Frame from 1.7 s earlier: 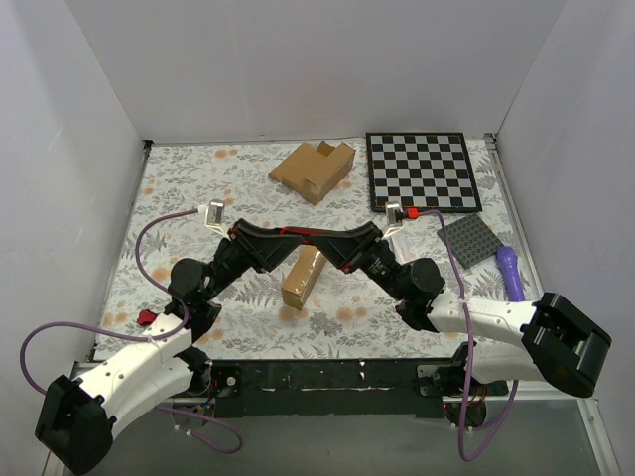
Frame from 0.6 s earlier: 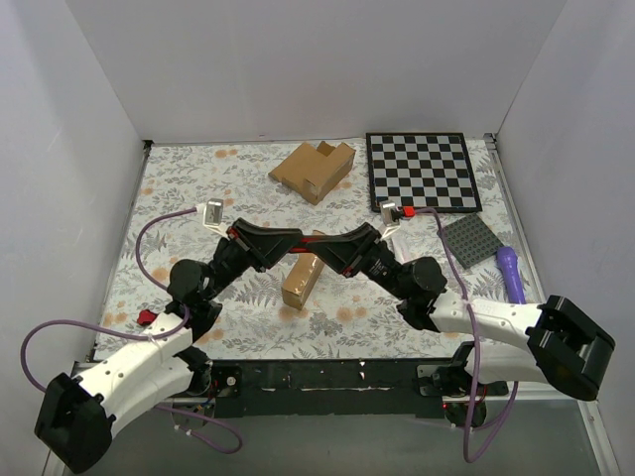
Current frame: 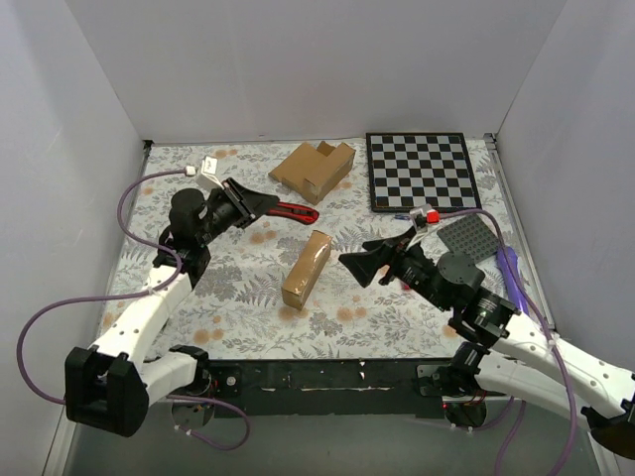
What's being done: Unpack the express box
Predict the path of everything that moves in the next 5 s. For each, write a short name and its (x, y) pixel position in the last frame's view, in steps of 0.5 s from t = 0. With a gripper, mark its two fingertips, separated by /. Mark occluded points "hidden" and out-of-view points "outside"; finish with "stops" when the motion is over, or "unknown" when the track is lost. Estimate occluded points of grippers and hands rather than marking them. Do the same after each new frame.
red utility knife: (286, 209) (256, 228) (243, 240) stops
robot's left gripper: (274, 199)/(277, 197) (230, 218)/(232, 214) (231, 238)/(238, 225) (212, 252)/(229, 227) (228, 235)/(257, 217) (285, 249)/(321, 249) (283, 251)/(319, 259) (291, 249)/(315, 255) (281, 244)/(313, 249) (260, 254)/(289, 251) (278, 282)/(301, 279)
robot's right gripper: (340, 255)/(362, 243) (355, 274)/(376, 263) (356, 279)/(379, 269) (354, 281)/(377, 270) (357, 283)/(381, 274) (355, 288)/(379, 279) (357, 288)/(381, 280) (358, 290)/(382, 282) (353, 288)/(376, 280) (337, 286)/(359, 281) (331, 282)/(353, 278)

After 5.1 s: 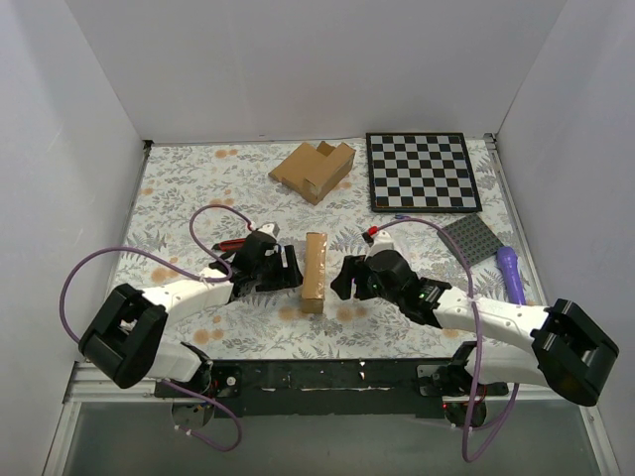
robot's left gripper: (281, 283)/(304, 280) (273, 274)/(300, 268) (260, 257)/(292, 248) (268, 254)/(302, 245) (261, 278)/(292, 266) (270, 277)/(299, 266) (266, 270)/(298, 259) (283, 248)/(316, 242) (288, 252)/(323, 252) (293, 255)/(327, 258) (294, 254)/(317, 255)
robot's right gripper: (332, 283)/(354, 279) (324, 267)/(345, 264) (327, 260)/(348, 258) (332, 263)/(351, 264) (325, 269)/(342, 270) (318, 272)/(334, 273) (318, 272)/(331, 276) stops

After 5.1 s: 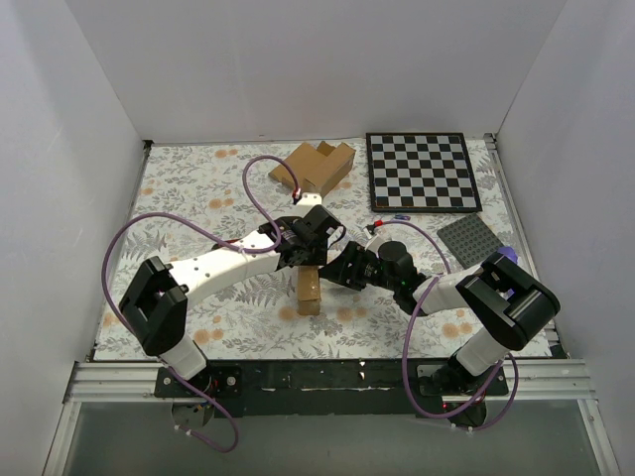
robot's left gripper: (296, 253)/(315, 254) (301, 250)/(310, 251) (296, 245)/(305, 245) (287, 252)/(321, 252) (285, 258)/(311, 259) (296, 254)/(304, 255) (297, 255)/(299, 255) (283, 258)/(285, 257) (272, 266)/(274, 266) (273, 263)/(275, 263) (293, 247)/(295, 247)
robot's right gripper: (318, 271)/(330, 276) (318, 271)/(330, 276) (318, 271)/(330, 276) (318, 271)/(330, 275) (318, 271)/(330, 275) (317, 271)/(329, 275) (317, 271)/(329, 275) (317, 271)/(329, 275) (318, 272)/(331, 275) (317, 265)/(334, 264) (336, 257)/(357, 252)

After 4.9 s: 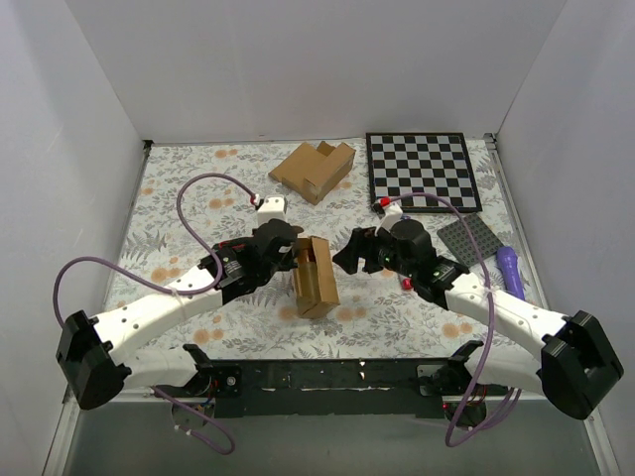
taped cardboard box: (316, 277) (319, 275) (331, 276) (325, 282) stops
beige bottle with gold cap: hidden hidden (337, 277) (328, 283) (323, 286) (323, 286) (323, 286) (325, 286) (327, 287) (330, 288) (345, 279)
robot's left gripper: (290, 249)/(292, 249) (305, 246)/(307, 246) (314, 233)/(316, 234) (290, 258)/(292, 258) (277, 265)/(280, 264) (275, 266)/(277, 266) (275, 266)/(277, 266) (275, 267)/(277, 266) (275, 267)/(277, 266) (275, 267)/(278, 266) (270, 268)/(284, 265)
robot's right gripper: (334, 257)/(355, 251) (343, 265)/(365, 258) (343, 265)/(365, 258) (342, 268)/(362, 260) (325, 269)/(344, 259) (317, 288)/(337, 278) (318, 290)/(337, 280) (317, 288)/(332, 281) (317, 292)/(334, 283) (324, 291)/(338, 284) (323, 266)/(337, 259)

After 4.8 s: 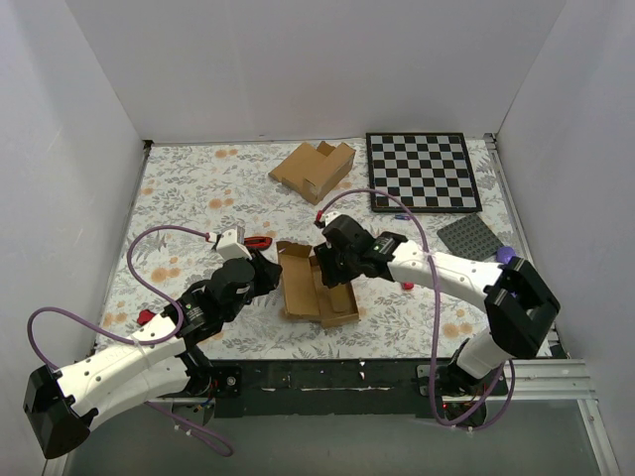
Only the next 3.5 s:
beige bottle with gold cap: (336, 284) (363, 270) (390, 256) (389, 244) stops
robot's left gripper: (273, 268)/(281, 266) (268, 267)/(288, 262) (262, 260)/(289, 253) (261, 262)/(286, 253) (260, 264)/(285, 256) (259, 264)/(285, 256) (258, 265)/(285, 257) (257, 253)/(288, 242)
robot's right gripper: (324, 280)/(338, 274) (338, 257)/(353, 251) (379, 251)/(395, 246) (381, 240)/(396, 236) (380, 240)/(395, 236) (375, 241)/(402, 237) (375, 224)/(407, 220) (392, 240)/(423, 232)

